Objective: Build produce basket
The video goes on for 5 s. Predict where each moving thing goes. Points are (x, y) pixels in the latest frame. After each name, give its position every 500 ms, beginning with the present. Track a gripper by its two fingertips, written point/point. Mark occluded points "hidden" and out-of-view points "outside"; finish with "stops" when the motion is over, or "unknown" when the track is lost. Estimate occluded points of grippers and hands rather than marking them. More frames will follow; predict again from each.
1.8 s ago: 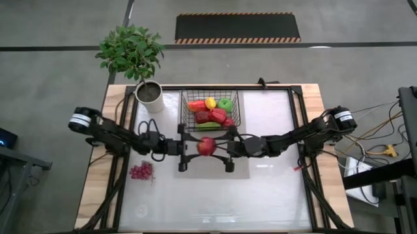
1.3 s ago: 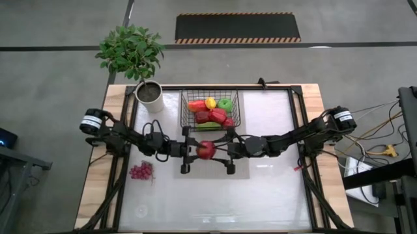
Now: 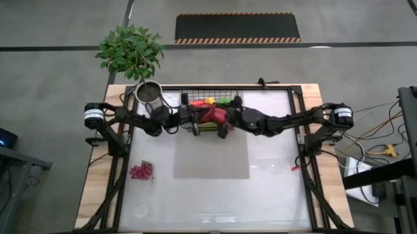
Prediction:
red apple: (205, 113) (199, 110) (194, 107) stops
robot's left gripper: (210, 110)/(210, 110) (204, 100)/(204, 100) (200, 97)/(200, 97) (199, 97)/(201, 98) (198, 95)/(202, 99) (202, 124)/(204, 129) (172, 163)/(174, 167) (148, 175)/(150, 180) (144, 172)/(148, 177) (155, 171)/(156, 180) (152, 168)/(148, 176)
robot's right gripper: (209, 116)/(216, 103) (214, 112)/(222, 99) (216, 113)/(224, 101) (217, 115)/(224, 103) (219, 116)/(227, 103) (224, 135)/(229, 119) (225, 141)/(228, 125) stops

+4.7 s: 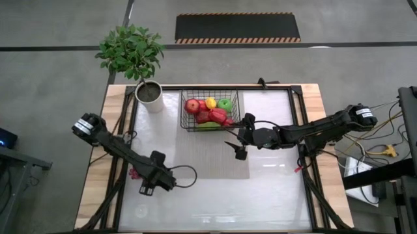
bunch of red grapes: (141, 171) (141, 171) hidden hidden hidden (171, 163) stops
robot's left gripper: (155, 171)/(152, 180) (155, 170)/(151, 178) (153, 170)/(150, 177) (153, 172)/(153, 172) (178, 163)/(178, 163) (180, 157)/(180, 157) (178, 164)/(178, 164) (177, 161)/(177, 161) (175, 160)/(175, 160) (175, 160)/(175, 160) (175, 146)/(175, 146)
robot's right gripper: (225, 141)/(229, 125) (226, 142)/(230, 127) (226, 143)/(230, 127) (227, 143)/(230, 127) (227, 143)/(231, 128) (210, 156)/(211, 142) (189, 163)/(190, 149) (184, 168)/(185, 154) (182, 167)/(183, 158) (183, 163)/(183, 163) (181, 159)/(181, 159)

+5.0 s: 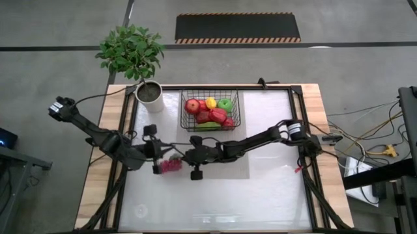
bunch of red grapes: (171, 165) (177, 164) (184, 159) (195, 134) (199, 118) (195, 119) (197, 120) (195, 121) (192, 122) stops
robot's left gripper: (175, 146)/(175, 146) (170, 133)/(170, 133) (172, 136)/(172, 136) (172, 135)/(172, 135) (172, 135)/(172, 135) (172, 135)/(172, 135) (172, 134)/(172, 134) (175, 137)/(175, 137) (190, 159)/(190, 159) (191, 143)/(191, 143) (179, 135)/(179, 135)
robot's right gripper: (181, 159)/(181, 159) (181, 155)/(181, 155) (179, 153)/(179, 153) (186, 130)/(186, 130) (196, 101)/(196, 101) (191, 109)/(191, 109) (203, 111)/(203, 111) (207, 111)/(208, 110) (211, 115)/(214, 107) (230, 135)/(231, 127) (248, 123)/(250, 117)

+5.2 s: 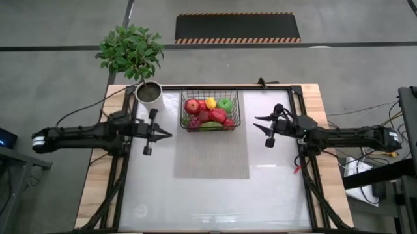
robot's left gripper: (173, 135)/(173, 135) (162, 136)/(162, 136) (163, 138)/(163, 138) stops

